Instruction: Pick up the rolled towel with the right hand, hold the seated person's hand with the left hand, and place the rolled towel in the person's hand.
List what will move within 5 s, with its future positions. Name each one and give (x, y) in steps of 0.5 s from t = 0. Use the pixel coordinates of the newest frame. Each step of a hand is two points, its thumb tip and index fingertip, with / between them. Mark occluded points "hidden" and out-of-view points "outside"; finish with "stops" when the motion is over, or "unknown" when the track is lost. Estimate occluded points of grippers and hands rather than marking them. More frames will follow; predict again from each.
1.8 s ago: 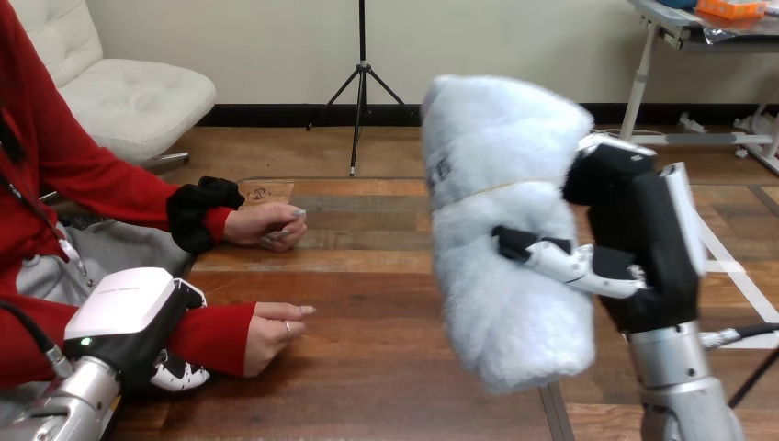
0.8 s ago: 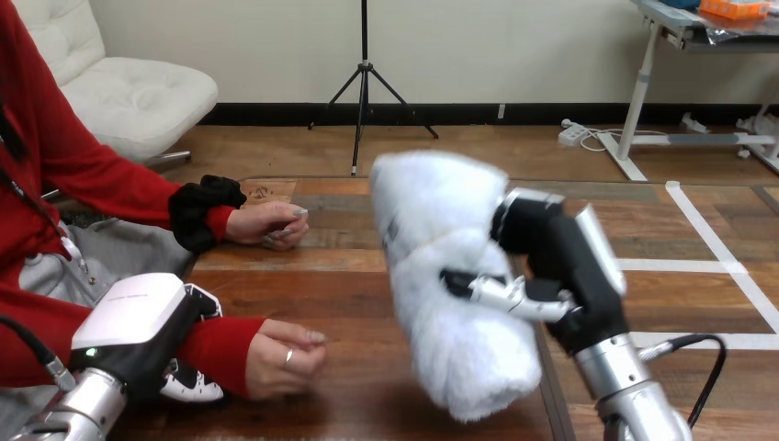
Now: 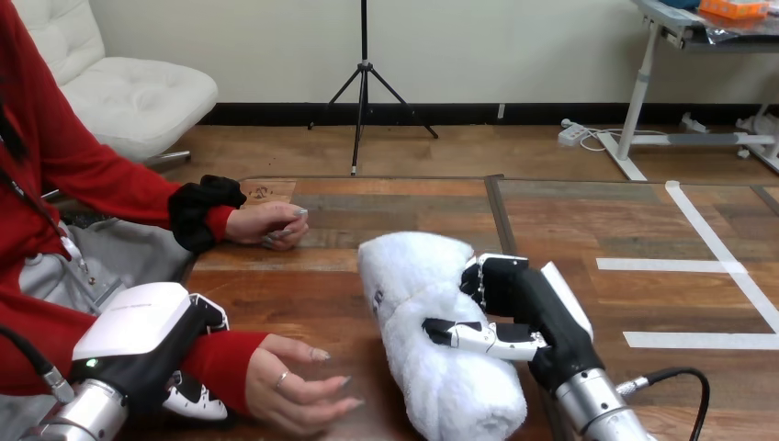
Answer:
rolled white towel: (438, 337) (433, 337) (420, 331) (413, 331) (407, 329) (400, 326) (384, 318) (376, 299) (381, 277) (393, 263) (404, 256)
left robot hand: (240, 411)/(220, 344) (243, 415)/(224, 346) (248, 412)/(230, 339) (258, 405)/(240, 330) (269, 396)/(249, 319) (280, 380)/(258, 304) (290, 370)/(268, 292) (298, 360)/(274, 276) (308, 349)/(275, 257) (317, 342)/(278, 246) (323, 338)/(283, 241)
right robot hand: (422, 325)/(455, 300) (411, 322)/(444, 294) (396, 319)/(426, 283) (385, 320)/(415, 280) (375, 321)/(404, 278) (367, 321)/(396, 275) (368, 319)/(388, 266) (374, 307)/(385, 251) (380, 294)/(402, 233) (386, 285)/(420, 223) (388, 282)/(429, 218)
human hand on the right: (330, 356)/(349, 380) (336, 358)/(358, 385) (346, 351)/(370, 375) (352, 341)/(379, 365) (359, 328)/(389, 351) (367, 308)/(396, 331) (375, 291)/(405, 312) (353, 271)/(399, 293) (311, 212)/(385, 241) (293, 173)/(376, 213) (298, 163)/(365, 213)

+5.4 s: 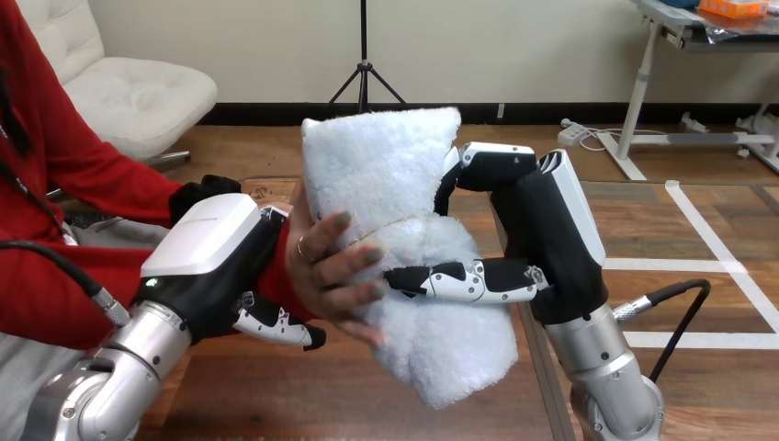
rolled white towel: (408, 252) (411, 255) (409, 254) (408, 252) (406, 250) (401, 256) (396, 267) (396, 267) (397, 267) (397, 273) (393, 275)
left robot hand: (324, 337)/(286, 239) (324, 337)/(290, 238) (325, 335)/(294, 231) (328, 333)/(302, 223) (335, 332)/(316, 211) (348, 332)/(327, 195) (357, 336)/(330, 183) (361, 334)/(326, 177) (364, 333)/(322, 177) (368, 339)/(319, 182) (371, 345)/(318, 186)
right robot hand: (383, 278)/(432, 214) (385, 280)/(435, 217) (387, 279)/(435, 216) (390, 275)/(436, 213) (395, 270)/(436, 208) (396, 278)/(436, 201) (398, 280)/(433, 193) (408, 259)/(431, 189) (420, 257)/(433, 191) (424, 270)/(431, 204) (424, 286)/(425, 217)
human hand on the right: (303, 174)/(349, 217) (309, 189)/(354, 222) (308, 190)/(366, 213) (308, 190)/(375, 204) (314, 191)/(381, 198) (322, 196)/(388, 208) (326, 202)/(392, 218) (325, 199)/(394, 213) (325, 197)/(395, 213) (327, 204)/(398, 223) (326, 212)/(397, 233)

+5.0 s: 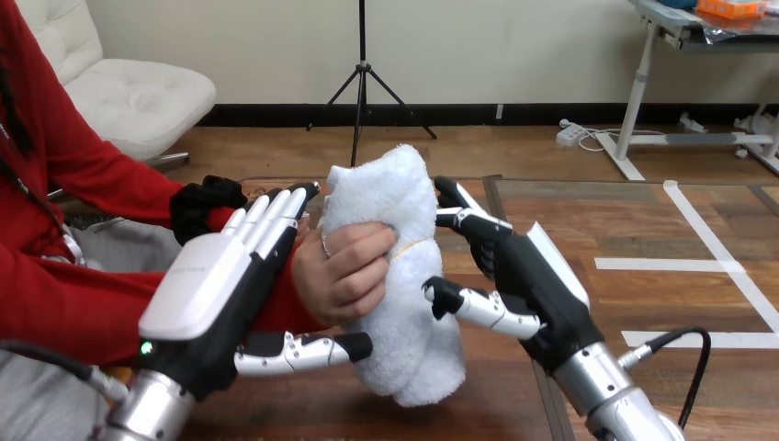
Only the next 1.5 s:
rolled white towel: (393, 275) (376, 252) (359, 229) (348, 216)
left robot hand: (371, 345)/(318, 186) (379, 357)/(318, 195) (387, 370)/(318, 203) (392, 378)/(318, 208)
right robot hand: (424, 286)/(425, 217) (428, 295)/(437, 209) (433, 303)/(450, 201) (436, 308)/(458, 196)
human hand on the right: (326, 212)/(397, 233) (326, 201)/(387, 217) (326, 190)/(376, 202) (326, 184)/(370, 192)

